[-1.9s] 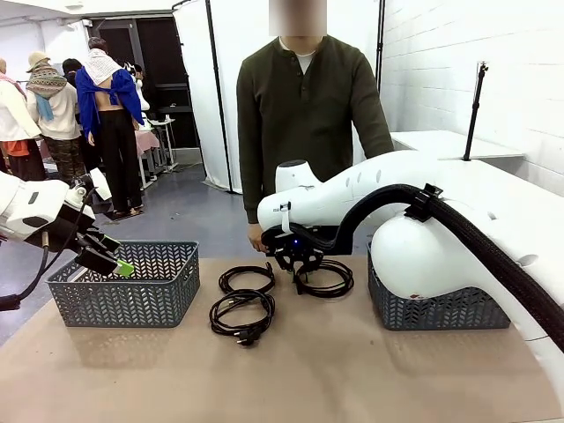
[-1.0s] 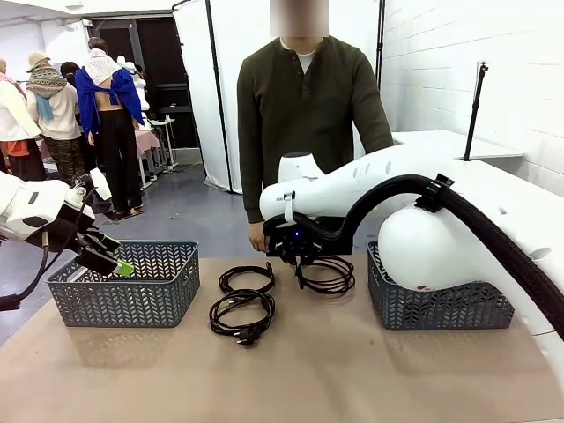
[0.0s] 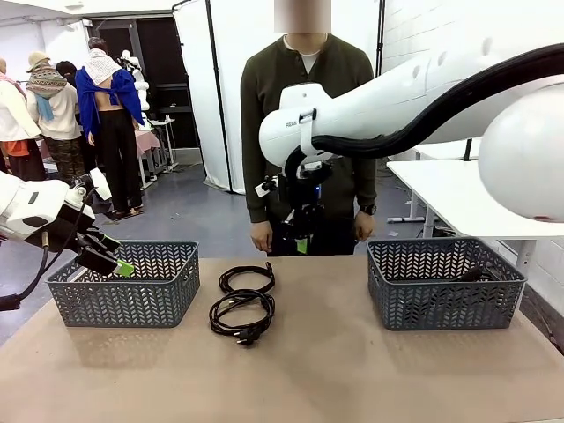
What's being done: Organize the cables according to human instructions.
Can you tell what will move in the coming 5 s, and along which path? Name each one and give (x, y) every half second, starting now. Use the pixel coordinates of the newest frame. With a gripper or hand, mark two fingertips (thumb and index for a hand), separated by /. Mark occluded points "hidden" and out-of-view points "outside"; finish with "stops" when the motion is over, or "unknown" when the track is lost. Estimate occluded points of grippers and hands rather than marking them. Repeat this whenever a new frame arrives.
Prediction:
coiled black cable: (325, 234) (331, 235) (332, 235) (345, 233) (377, 230) (410, 227) (424, 236) (429, 244) (423, 247) (421, 269) (423, 286)
robot's right gripper: (305, 250)/(302, 251) (319, 254)/(317, 256) (318, 254)/(316, 256) (331, 248)/(329, 250) (374, 239)/(374, 241) (418, 243)/(419, 245) (435, 256)/(437, 259) (435, 264)/(437, 266) (429, 265)/(430, 267) (423, 268)/(425, 270) (422, 262)/(429, 272)

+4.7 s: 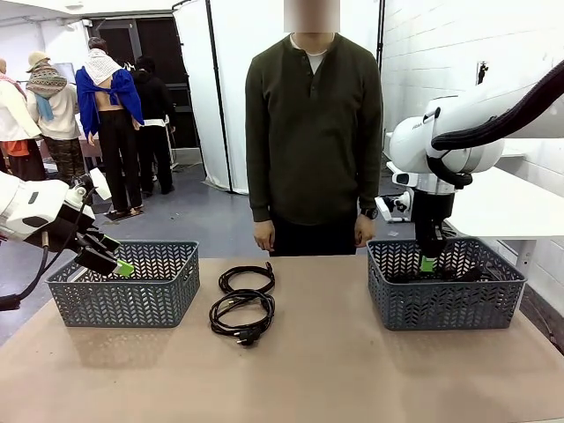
hand on the left: (273, 245)/(271, 251) (273, 245)/(271, 251) (273, 245)/(271, 251) (272, 245)/(270, 251) (271, 245)/(270, 251) (271, 245)/(269, 251) (269, 244)/(267, 251) (268, 244)/(266, 250) (268, 245)/(266, 251) (264, 246)/(263, 252) (251, 247)/(251, 253)
hand on the right: (356, 241)/(358, 247) (356, 241)/(358, 247) (356, 241)/(358, 248) (355, 241)/(357, 247) (354, 241)/(356, 247) (354, 241)/(356, 246) (352, 240)/(355, 245) outside outside (380, 235)/(395, 239) (389, 234)/(409, 238)
robot's right gripper: (423, 267)/(426, 272) (422, 256)/(430, 270) (423, 249)/(433, 265) (423, 249)/(433, 265) (423, 249)/(432, 264) (397, 236)/(395, 251) (365, 245)/(353, 263) (345, 264)/(332, 285) stops

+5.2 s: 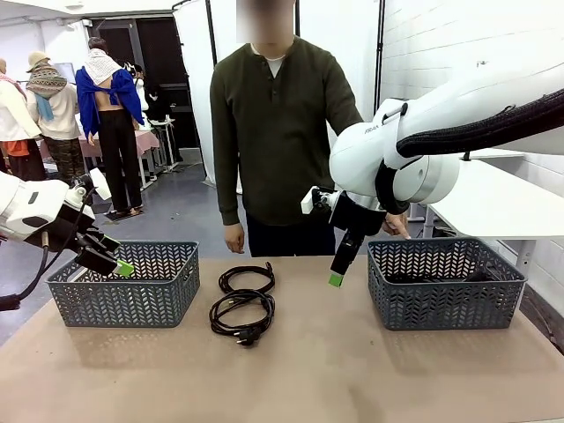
hand on the left: (241, 248)/(241, 253) (238, 249)/(237, 255) (232, 251)/(229, 257) (263, 247)/(262, 254) (267, 243)/(265, 249) (272, 242)/(270, 247) (273, 241)/(271, 246) (272, 241)/(270, 247) (272, 242)/(270, 248) outside outside
robot's right gripper: (345, 264)/(333, 284) (345, 264)/(333, 284) (345, 264)/(333, 284) (336, 262)/(309, 276) (309, 266)/(272, 267) (303, 286)/(265, 288) (303, 281)/(265, 283) (305, 284)/(266, 285) (300, 293)/(260, 290) (294, 297)/(257, 293) (293, 306)/(257, 302)

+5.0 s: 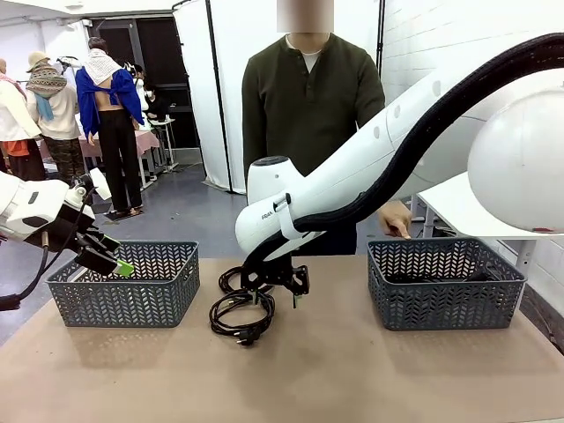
black power cord with plug: (242, 316) (242, 316) (242, 316) (242, 316) (243, 316) (244, 316) (247, 315) (262, 302) (279, 286) (297, 270) (304, 268)
hand on the right: (388, 234)/(410, 239) (388, 234)/(410, 239) (388, 234)/(410, 239) (388, 234)/(410, 239) (388, 234)/(410, 239) (388, 234)/(410, 239) (388, 234)/(410, 239) (380, 235)/(398, 240) (371, 237)/(383, 242) (362, 239)/(368, 243) (361, 239)/(366, 243)
robot's right gripper: (293, 306)/(257, 302) (296, 314)/(260, 311) (297, 318)/(261, 315) (296, 319)/(261, 315) (298, 319)/(263, 315) (291, 322)/(267, 320) (278, 317)/(272, 317) (284, 313)/(278, 312) (291, 284)/(285, 284) (322, 256)/(317, 257) (329, 245)/(325, 248)

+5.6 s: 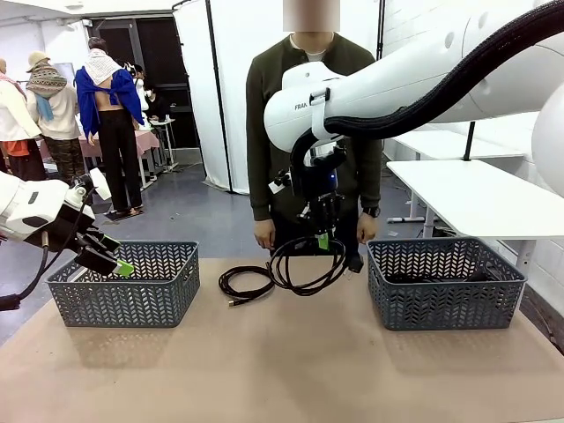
black power cord with plug: (312, 265) (337, 250) (399, 237) (427, 235) (427, 236) (427, 240) (431, 245) (432, 248) (430, 251) (427, 268) (425, 284)
robot's right gripper: (329, 245)/(325, 248) (354, 231)/(350, 233) (400, 220)/(398, 222) (421, 217)/(421, 220) (422, 218)/(422, 220) (420, 222)/(420, 225) (424, 226)/(425, 229) (423, 228)/(424, 230) (419, 233)/(420, 236) (418, 236)/(419, 239) (422, 238)/(425, 246)

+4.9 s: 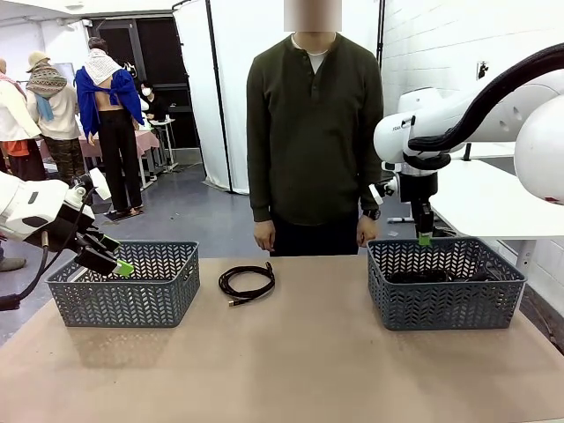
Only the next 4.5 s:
robot's right gripper: (422, 239)/(425, 246) (422, 228)/(428, 241) (425, 225)/(432, 239) (424, 225)/(431, 239) (420, 224)/(426, 237) (388, 211)/(383, 225) (366, 231)/(356, 248) (354, 256)/(343, 275) stops

